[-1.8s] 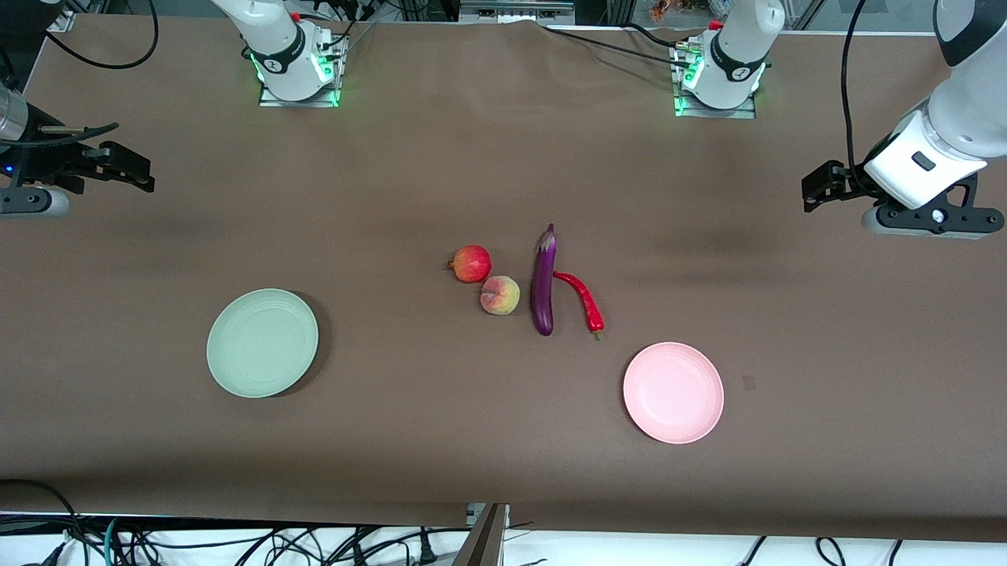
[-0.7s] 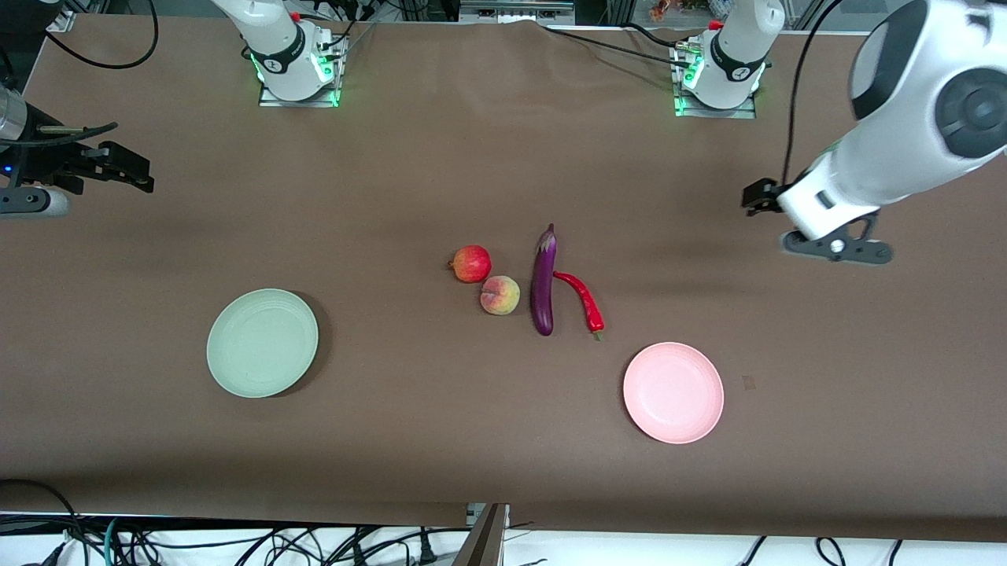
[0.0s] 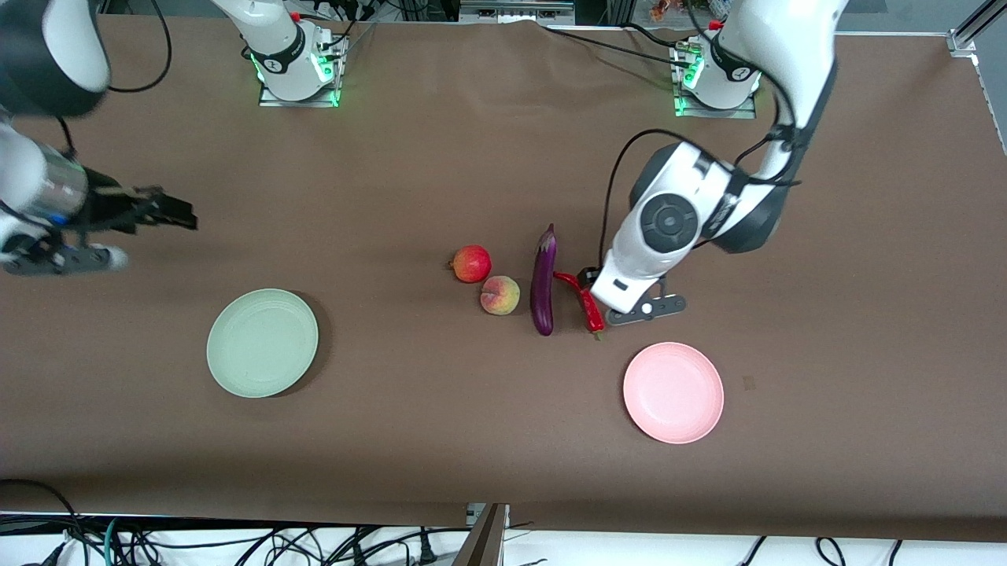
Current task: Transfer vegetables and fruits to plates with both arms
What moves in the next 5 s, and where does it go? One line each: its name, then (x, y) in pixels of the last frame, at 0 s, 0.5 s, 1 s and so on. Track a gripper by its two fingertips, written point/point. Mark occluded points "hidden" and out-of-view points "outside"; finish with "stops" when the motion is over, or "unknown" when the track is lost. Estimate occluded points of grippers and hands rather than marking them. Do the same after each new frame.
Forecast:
red chili pepper: (585, 300) (585, 300) (591, 297) (605, 290) (643, 328) (683, 370) (693, 395) stops
robot's left gripper: (591, 285)/(635, 276) (570, 306)/(610, 296) (582, 310)/(603, 306) (602, 303)/(613, 301) (670, 312)/(684, 313) (685, 383)/(697, 387) (682, 401)/(697, 408) (678, 400)/(723, 418) (666, 366)/(710, 382) (658, 334)/(700, 350) (659, 328)/(702, 345)
robot's right gripper: (140, 231)/(195, 227) (247, 275)/(296, 267) (367, 283)/(414, 281) (431, 279)/(474, 280) (444, 275)/(486, 276) (447, 273)/(487, 273) (456, 274)/(481, 275) (454, 274)/(483, 275) (450, 269)/(492, 269) (449, 259)/(490, 259) (451, 259)/(486, 258)

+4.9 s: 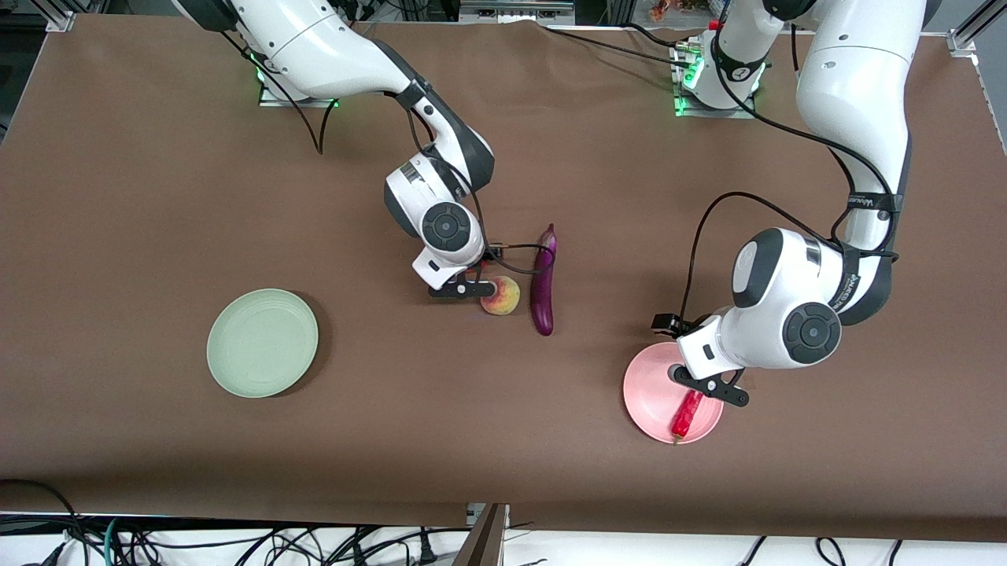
red pomegranate: (469, 269) (441, 274) (375, 295) (295, 327) (230, 353) stops
purple eggplant: (544, 281) (544, 281) (544, 281) (544, 281) (550, 283) (578, 293) (640, 335) (669, 379) (661, 377) stops
robot's left gripper: (659, 329)/(702, 346) (657, 325)/(699, 343) (595, 280)/(636, 297) (537, 263)/(574, 278) (533, 262)/(559, 271) (554, 266)/(570, 271) (637, 312)/(654, 316) (664, 350)/(680, 355) (659, 354)/(681, 365) (667, 355)/(710, 374) (730, 297)/(783, 314)
robot's right gripper: (450, 258)/(487, 258) (442, 270)/(477, 267) (314, 317)/(353, 310) (200, 351)/(238, 340) (208, 360)/(247, 348) (219, 363)/(264, 351) (341, 342)/(384, 342) (459, 320)/(499, 325) (482, 308)/(522, 312) (483, 315)/(510, 317) (472, 333)/(479, 333)

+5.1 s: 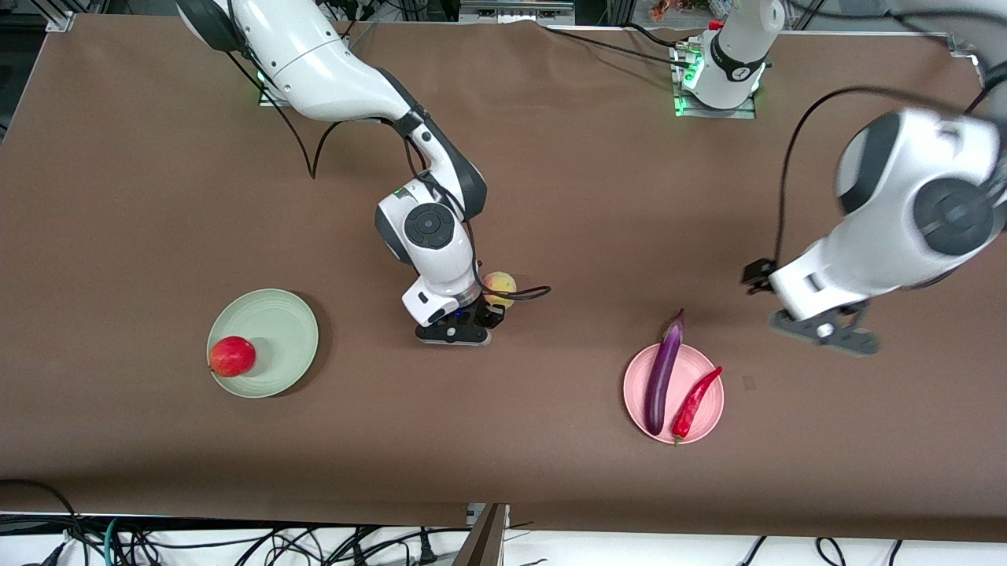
yellow-pink peach: (497, 289) (497, 289) (499, 290) (492, 295) (470, 305) (371, 325) (266, 345) (275, 349) (278, 353) (283, 353) (287, 352)
robot's left gripper: (756, 287)/(813, 303) (822, 215)/(891, 225) (836, 198)/(902, 204) (832, 188)/(895, 195) (830, 177)/(893, 183) (832, 176)/(895, 182) (836, 177)/(899, 182) (839, 185)/(903, 190) stops
robot's right gripper: (472, 332)/(482, 332) (467, 320)/(506, 323) (481, 301)/(523, 302) (482, 299)/(521, 300) (469, 308)/(499, 309) (343, 345)/(377, 343) (247, 357)/(281, 354) (259, 362)/(292, 359) (228, 368)/(274, 364) (158, 330)/(215, 327) (115, 266)/(178, 265)

